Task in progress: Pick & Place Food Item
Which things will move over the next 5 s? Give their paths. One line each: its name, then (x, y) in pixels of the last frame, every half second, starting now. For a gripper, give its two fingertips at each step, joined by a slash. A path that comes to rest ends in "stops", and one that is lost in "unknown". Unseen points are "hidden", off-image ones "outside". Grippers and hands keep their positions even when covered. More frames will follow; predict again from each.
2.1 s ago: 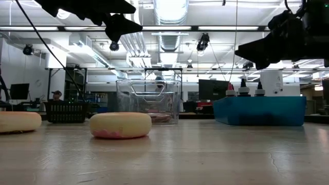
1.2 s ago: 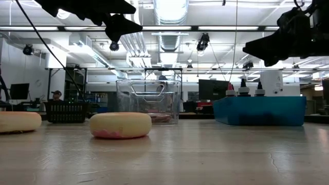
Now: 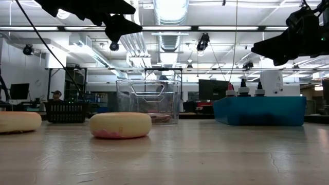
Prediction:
robot's left gripper: (142, 29)/(134, 11) (142, 34)/(137, 18) (143, 30)/(141, 8) (136, 29)/(135, 9) (149, 30)/(148, 9) (136, 68)/(144, 53) (112, 96)/(123, 85) (104, 115)/(115, 108) (107, 122)/(119, 117) (109, 124)/(121, 120) (111, 123)/(119, 120)

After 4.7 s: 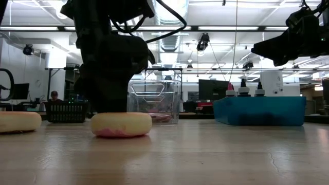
pink-frosted donut: (122, 125) (119, 125) (129, 102) (138, 79) (131, 51) (102, 49) (72, 67) (66, 80) (67, 90) (69, 98) (69, 100)
robot's left gripper: (110, 124)/(120, 120) (111, 123)/(118, 120) (113, 122)/(118, 120) (134, 81)/(138, 77) (136, 43)/(142, 39) (90, 50)/(98, 48) (58, 71)/(66, 69) (56, 79)/(63, 79) (61, 92)/(69, 91) (57, 99)/(65, 99) (58, 101)/(66, 101)

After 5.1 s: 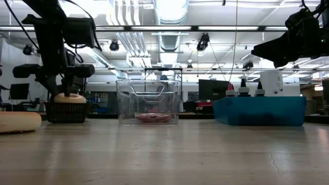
pink-frosted donut: (69, 101) (68, 108) (67, 111) stops
chocolate-frosted donut: (10, 122) (10, 122) (10, 122) (10, 122) (10, 122) (10, 122) (11, 122) (12, 122) (13, 122) (15, 122) (26, 115)
robot's left gripper: (58, 101)/(67, 101) (56, 101)/(69, 101) (65, 96)/(77, 95) (63, 89)/(71, 85) (40, 82)/(47, 74) (6, 102)/(15, 99) outside/(8, 110) (1, 119)/(12, 118) outside/(11, 121) (5, 122)/(12, 120) (8, 119)/(14, 117)

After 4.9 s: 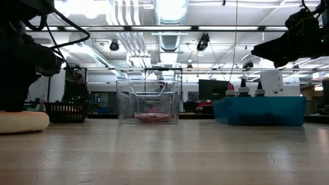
chocolate-frosted donut: (17, 122) (60, 84) (63, 77) (68, 78) (67, 89) (67, 96) (67, 99) stops
robot's left gripper: (6, 121)/(12, 120) (51, 86)/(57, 84) (56, 73)/(64, 72) (58, 77)/(65, 77) (58, 86)/(64, 87) (57, 95)/(63, 96) (55, 94)/(66, 97) (56, 90)/(70, 93) (54, 79)/(67, 79) (13, 76)/(30, 76) outside

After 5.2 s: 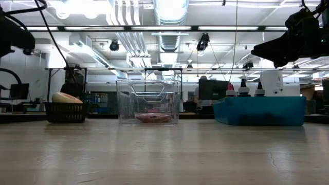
chocolate-frosted donut: (67, 101) (67, 101) (67, 101) (67, 101) (67, 101) (67, 101) (67, 101) (67, 101) (67, 101) (65, 101) (60, 100)
tan donut: hidden hidden hidden hidden hidden hidden (20, 91) (41, 84) (63, 75) (71, 76) (73, 83)
robot's left gripper: outside outside outside outside outside outside (15, 93)/(27, 90) (47, 87)/(57, 84) (74, 68)/(81, 67) (80, 79)/(87, 78) (76, 96)/(82, 96)

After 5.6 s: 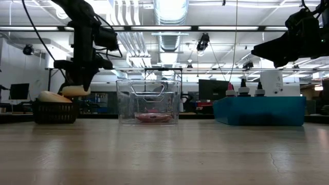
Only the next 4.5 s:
tan donut: (76, 91) (66, 86) (62, 87) (62, 89) (62, 92) (61, 97) (60, 100) stops
robot's left gripper: (79, 93)/(85, 94) (68, 87)/(74, 86) (65, 90)/(71, 90) (64, 92)/(70, 92) (63, 92)/(73, 92) (65, 91)/(75, 91) (77, 81)/(87, 81) (119, 57)/(126, 53) (161, 17)/(164, 9) (149, 12)/(150, 4)

